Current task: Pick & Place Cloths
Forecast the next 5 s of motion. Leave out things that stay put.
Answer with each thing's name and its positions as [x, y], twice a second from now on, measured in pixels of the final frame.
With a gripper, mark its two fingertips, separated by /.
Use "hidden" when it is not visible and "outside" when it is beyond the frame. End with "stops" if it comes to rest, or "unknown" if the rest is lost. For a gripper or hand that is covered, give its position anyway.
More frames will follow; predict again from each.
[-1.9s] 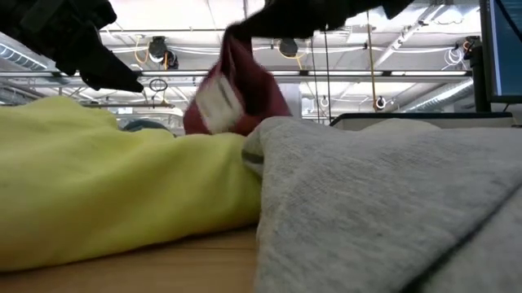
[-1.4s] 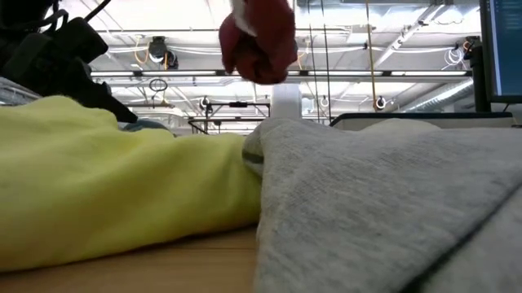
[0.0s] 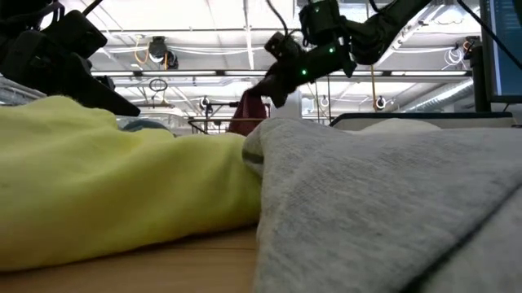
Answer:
maroon cloth: [250, 127] [254, 142] [257, 155] hidden hidden hidden hidden hidden hidden hidden hidden
robot's right gripper: [251, 89]/[251, 89] [252, 117]/[252, 117] [257, 132]/[259, 129] [256, 127]/[258, 120] [259, 110]/[261, 102] [260, 103]/[259, 95] [272, 113]/[267, 105] [295, 122]/[290, 118] [340, 104]/[330, 104] [392, 55]/[337, 69] [387, 158]/[332, 150]

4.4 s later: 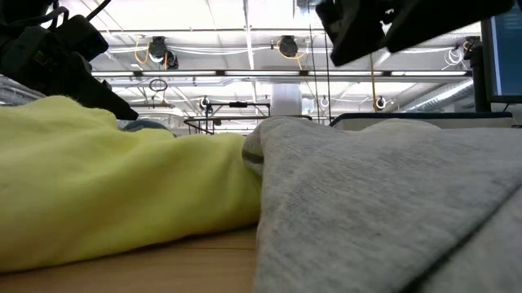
gray cloth: [393, 208] [393, 212] [392, 215] [391, 219] [391, 219] [388, 208] [342, 132] [295, 57] [260, 31] [245, 86] [239, 137]
robot's right gripper: [384, 50]/[339, 63] [374, 147]/[324, 139] [393, 178]/[339, 172] [371, 177]/[348, 176] [364, 176]/[363, 176] [344, 136]/[344, 137] outside outside outside [251, 46]/[251, 46] [251, 109]/[251, 109]

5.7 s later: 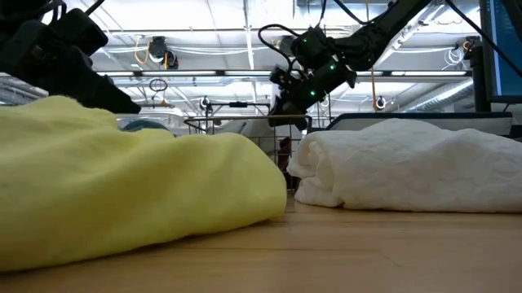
robot's right gripper: [261, 123]/[261, 123] [259, 119]/[259, 119] [259, 119]/[259, 119] [259, 120]/[259, 118] [251, 92]/[252, 88] [259, 42]/[253, 41] [321, 74]/[304, 71] [407, 101]/[373, 101] [440, 104]/[404, 107] [421, 109]/[389, 114] [401, 185]/[373, 178]

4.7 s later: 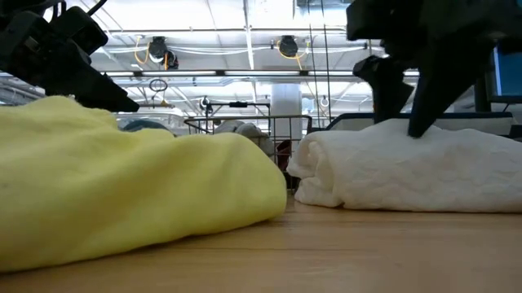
white cloth: [412, 168] [410, 172] [410, 172] [412, 170] [409, 153] [382, 74] [341, 5] [355, 12] [369, 19] [382, 30] [392, 56]
robot's right gripper: [410, 135]/[381, 134] [414, 221]/[381, 211] [422, 234]/[388, 226] [410, 232]/[405, 231] [383, 148]/[378, 150] outside outside outside outside outside outside

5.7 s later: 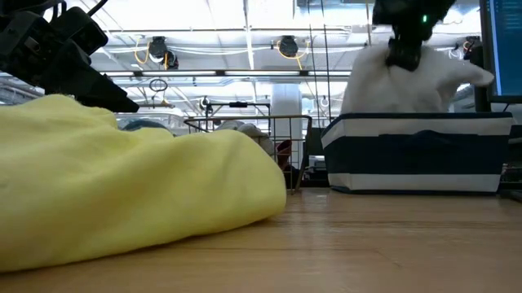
yellow cloth: [121, 182] [121, 182] [121, 182] [121, 182] [121, 182] [121, 182] [121, 182] [121, 182] [121, 182] [125, 186] [133, 190]
robot's left gripper: [140, 106]/[127, 94] [140, 106]/[127, 94] [140, 106]/[127, 94] [140, 107]/[128, 93] [150, 80]/[138, 60] [155, 74]/[143, 54] [175, 88]/[165, 74] [159, 90]/[147, 65] [132, 112]/[122, 76] [109, 219]/[99, 220] [127, 235]/[113, 248]
robot's right gripper: [390, 57]/[390, 54] [385, 126]/[386, 124] [386, 149]/[387, 146] [373, 143]/[376, 135] [365, 134]/[369, 124] [353, 119]/[359, 108] [354, 102]/[361, 93] [353, 87]/[359, 80] [350, 77]/[356, 71] stops

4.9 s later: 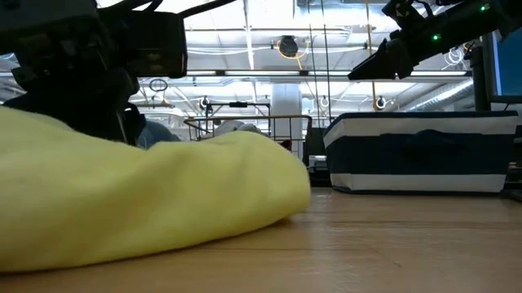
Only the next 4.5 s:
yellow cloth: [130, 191] [142, 186] [169, 164] [197, 143] [228, 92] [262, 21] [279, 3] [274, 0] [282, 0] [325, 7]
robot's left gripper: [123, 236]/[110, 248] [150, 228]/[146, 234] [203, 209]/[203, 209] [237, 112]/[237, 112] outside outside outside outside outside outside
robot's right gripper: [350, 75]/[355, 70] [350, 75]/[355, 70] [350, 75]/[355, 70] [350, 75]/[355, 70] [352, 67]/[358, 63] [364, 41]/[371, 42] [385, 40]/[388, 42] [407, 39]/[406, 39] [430, 36]/[430, 36] [451, 34]/[450, 34]

